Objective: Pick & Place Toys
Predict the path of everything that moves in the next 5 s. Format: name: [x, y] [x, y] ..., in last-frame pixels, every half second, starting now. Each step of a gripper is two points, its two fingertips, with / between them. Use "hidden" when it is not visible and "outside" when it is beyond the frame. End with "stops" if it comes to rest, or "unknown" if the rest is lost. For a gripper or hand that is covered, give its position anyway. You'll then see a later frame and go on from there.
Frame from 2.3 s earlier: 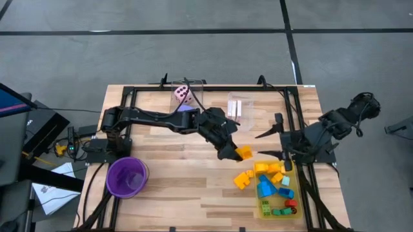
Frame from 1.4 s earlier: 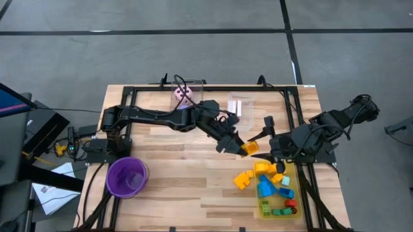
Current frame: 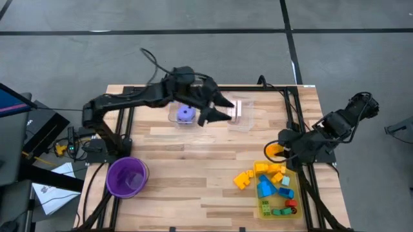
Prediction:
wide yellow toy block: [275, 150] [283, 153] [285, 158] [282, 163] [277, 168] [279, 177] [280, 177] [281, 178] [284, 177] stops
robot's left gripper: [235, 110]/[233, 120] [218, 96]/[220, 109] [216, 98]/[219, 111] [216, 100]/[219, 113] [216, 100]/[219, 113] [216, 100]/[219, 113] [216, 100]/[219, 112] [217, 103]/[219, 116] [217, 103]/[219, 116] [220, 110]/[224, 124] [237, 147]/[240, 166]
robot's right gripper: [274, 153]/[274, 147] [286, 157]/[289, 152] [287, 160]/[291, 157] [287, 159]/[291, 156] [284, 171]/[287, 167] [287, 181]/[289, 176] [289, 182]/[290, 176] [289, 184]/[290, 175] [290, 176]/[291, 167] [279, 159]/[280, 151] [281, 151]/[281, 144]

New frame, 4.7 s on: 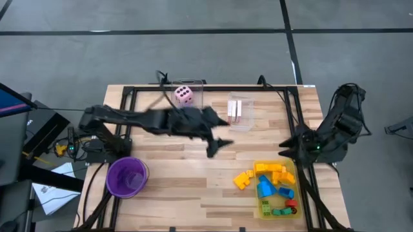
stepped yellow toy block: [241, 180] [241, 180] [241, 180] [242, 180] [242, 177] [243, 176] [241, 175] [239, 173] [237, 171] stops
robot's left gripper: [229, 123]/[233, 139] [240, 163]/[242, 183] [243, 166]/[245, 184] [241, 169]/[242, 187] [233, 165]/[235, 182] [238, 171]/[239, 189] [241, 164]/[246, 180] [239, 161]/[244, 178] [232, 158]/[236, 175] [232, 158]/[236, 175] [236, 160]/[239, 177]

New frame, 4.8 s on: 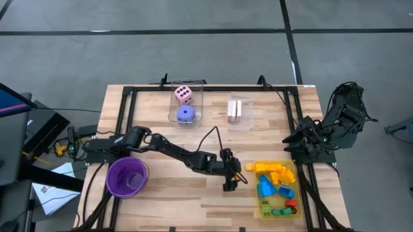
stepped yellow toy block: [235, 172] [235, 171] [235, 171] [235, 170] [235, 170] [240, 160] [243, 144] [246, 142] [247, 141] [247, 140] [254, 142]
robot's left gripper: [238, 161]/[240, 179] [232, 163]/[235, 179] [231, 161]/[235, 177] [231, 165]/[233, 178] [232, 166]/[234, 177] [239, 159]/[241, 170] [243, 144]/[244, 150] [246, 146]/[244, 150] [248, 144]/[244, 147] stops
robot's right gripper: [284, 150]/[282, 142] [284, 150]/[282, 142] [283, 149]/[282, 141] [283, 148]/[282, 141] [283, 148]/[282, 140] [282, 149]/[280, 138] [272, 141]/[271, 128] [257, 150]/[253, 133] [250, 152]/[246, 136] [249, 149]/[245, 133] [244, 146]/[243, 138]

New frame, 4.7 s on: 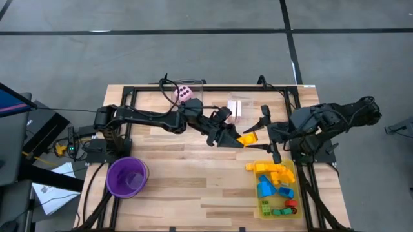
stepped yellow toy block: [247, 139] [258, 143] [269, 147] [272, 159] [275, 170] [272, 176] [271, 177] [271, 180] stops
robot's left gripper: [248, 142]/[244, 145] [248, 141]/[243, 145] [245, 129]/[242, 136] [243, 121]/[238, 129] [242, 123]/[236, 132] [242, 125]/[236, 133] [242, 125]/[236, 133] [242, 125]/[236, 133] [242, 125]/[236, 133] [243, 123]/[239, 133] [241, 118]/[244, 134]
robot's right gripper: [246, 148]/[243, 134] [246, 144]/[244, 137] [269, 151]/[268, 144] [283, 166]/[284, 161] [279, 178]/[281, 174] [274, 181]/[276, 177] [273, 181]/[274, 177] [273, 183]/[275, 175] [272, 182]/[273, 176] [270, 170]/[268, 165] [276, 151]/[272, 147]

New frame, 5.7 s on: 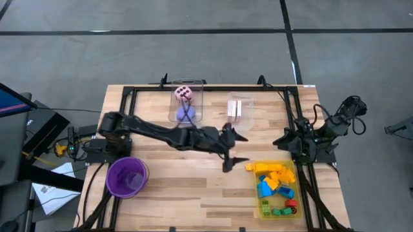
small yellow toy block: [249, 167] [249, 167] [249, 167] [249, 167] [249, 167] [249, 167] [247, 166] [242, 162] [243, 148] [246, 139] [248, 134]
robot's left gripper: [248, 138]/[249, 156] [249, 158]/[248, 173] [250, 156]/[251, 171] [248, 159]/[248, 174] [248, 161]/[248, 174] [250, 160]/[251, 173] [248, 162]/[249, 171] [244, 161]/[244, 166] [242, 150]/[243, 155] [249, 139]/[249, 141] [251, 135]/[251, 137]
robot's right gripper: [277, 148]/[273, 144] [278, 147]/[273, 143] [277, 146]/[273, 143] [277, 146]/[273, 143] [277, 146]/[273, 143] [277, 146]/[273, 143] [277, 146]/[273, 143] [277, 147]/[273, 143] [276, 147]/[272, 138] [266, 138]/[266, 127] [259, 143]/[259, 127]

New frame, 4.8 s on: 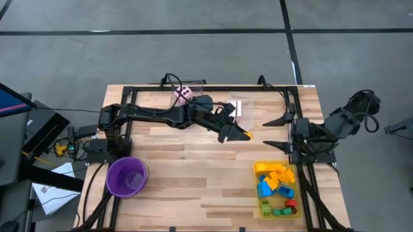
small yellow toy block: [248, 135] [249, 134] [249, 136] [249, 137] [249, 138] [258, 142] [265, 150] [266, 153] [264, 156] [263, 164] [271, 172]
robot's left gripper: [250, 137]/[250, 139] [252, 136]/[250, 138] [252, 138]/[250, 139] [251, 138]/[250, 140] [252, 138]/[250, 140] [237, 133]/[234, 138] [202, 134]/[200, 139] [190, 138]/[190, 138] [171, 135]/[171, 135] [164, 138]/[164, 138] [163, 139]/[163, 139]
robot's right gripper: [263, 141]/[263, 125] [250, 142]/[249, 126] [243, 148]/[240, 132] [243, 145]/[241, 134] [242, 141]/[241, 136] [252, 142]/[252, 137] [262, 157]/[263, 153] [262, 156]/[263, 154] [262, 156]/[264, 154] [260, 163]/[262, 161] [266, 178]/[267, 175]

